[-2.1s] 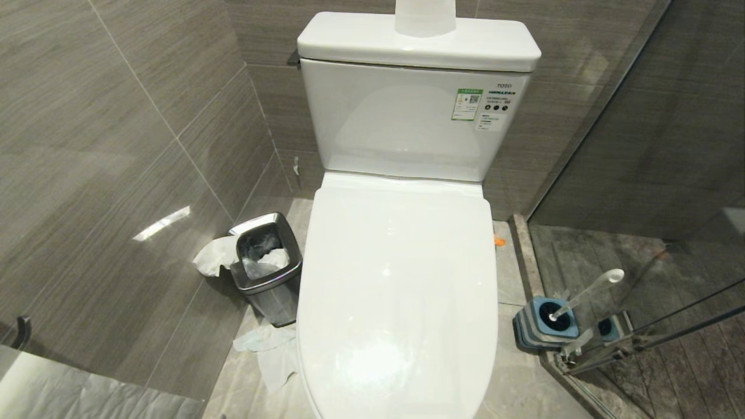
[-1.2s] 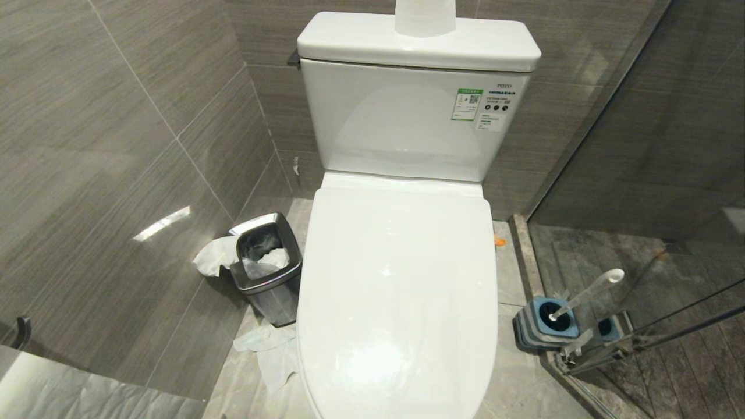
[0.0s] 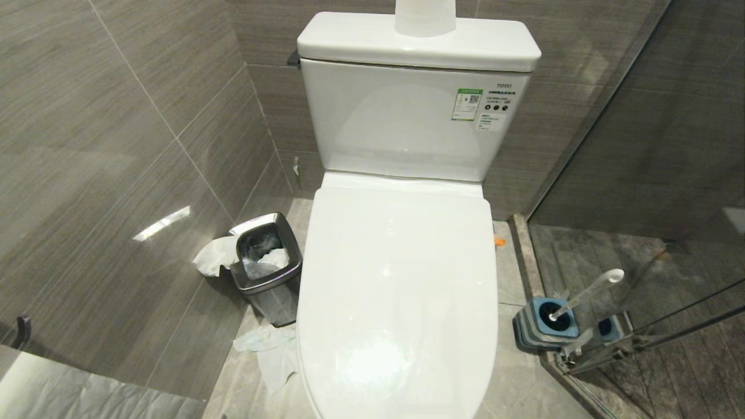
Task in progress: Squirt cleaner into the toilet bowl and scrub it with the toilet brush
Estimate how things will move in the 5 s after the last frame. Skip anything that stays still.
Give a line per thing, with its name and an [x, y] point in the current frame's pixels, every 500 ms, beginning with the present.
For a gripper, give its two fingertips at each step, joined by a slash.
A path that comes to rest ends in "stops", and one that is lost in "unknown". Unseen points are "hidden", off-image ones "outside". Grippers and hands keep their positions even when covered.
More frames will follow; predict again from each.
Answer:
robot's left gripper: outside outside outside outside outside outside outside [9, 216]/[12, 217] [128, 171]/[130, 172] [173, 216]/[175, 217] [195, 270]/[196, 270]

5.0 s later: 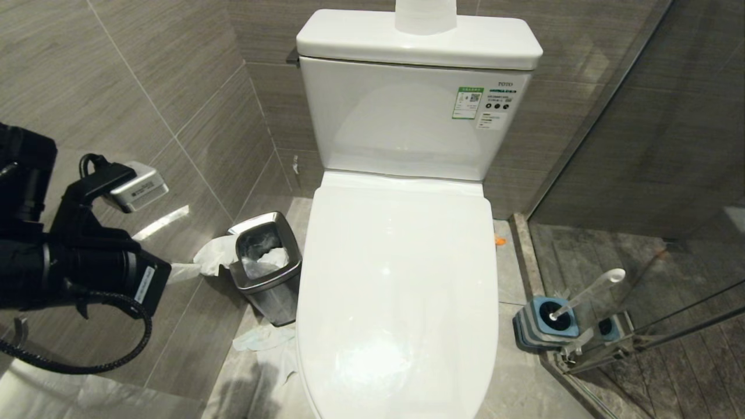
robot's left gripper: [195, 270]/[196, 270] [231, 268]/[232, 268] [257, 265]/[258, 265] [275, 271]/[277, 271] [275, 281]/[276, 281] [265, 281]/[267, 281] [277, 289]/[278, 289] [280, 293]/[281, 293] [279, 291]/[279, 290] [273, 286]/[273, 285] [267, 286]/[267, 285]

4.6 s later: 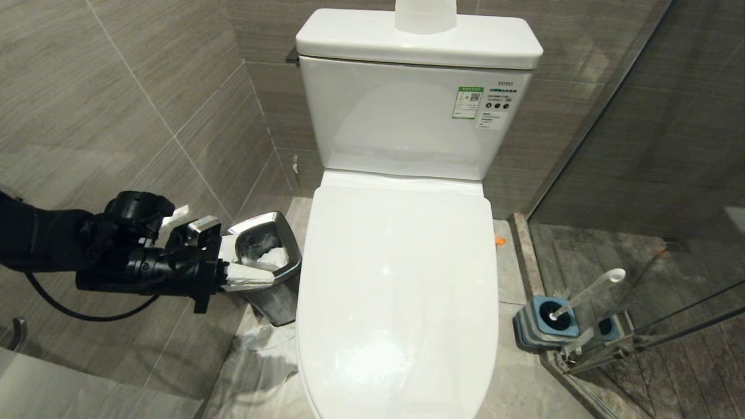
robot's left gripper: [270, 284]/[270, 283] [267, 285]/[268, 284] [272, 287]/[272, 286] [271, 298]/[275, 287] [265, 302]/[270, 276] [266, 319]/[256, 296] [272, 344]/[266, 328] [287, 358]/[292, 349] [290, 358]/[298, 351] [295, 361]/[307, 357] [295, 360]/[312, 360]

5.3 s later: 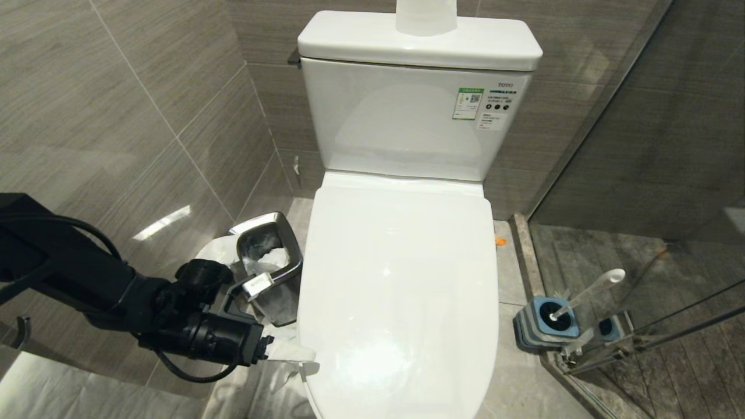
robot's left gripper: [298, 360]/[316, 361] [307, 365]/[324, 368] [311, 374]/[324, 367] [308, 355]/[307, 339] [297, 341]/[291, 321] [288, 338]/[273, 307] [289, 349]/[273, 322] [268, 352]/[288, 357] [277, 359]/[300, 367] [290, 358]/[314, 368] [297, 360]/[320, 371]

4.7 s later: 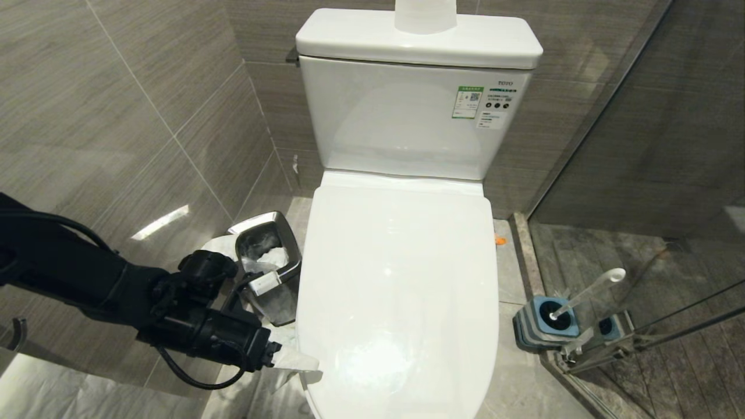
white toilet lid with seat: [397, 312] [397, 312] [399, 311] [402, 311] [403, 311] [402, 310] [402, 310] [402, 309] [402, 308] [404, 301] [407, 292]
robot's left gripper: [293, 359]/[316, 369] [301, 363]/[325, 376] [309, 384]/[332, 396] [333, 366]/[357, 366] [348, 325]/[372, 306] [332, 321]/[348, 302] [321, 330]/[339, 310] [319, 325]/[336, 305] [317, 325]/[334, 304] [316, 317]/[332, 290] [318, 295]/[331, 251]

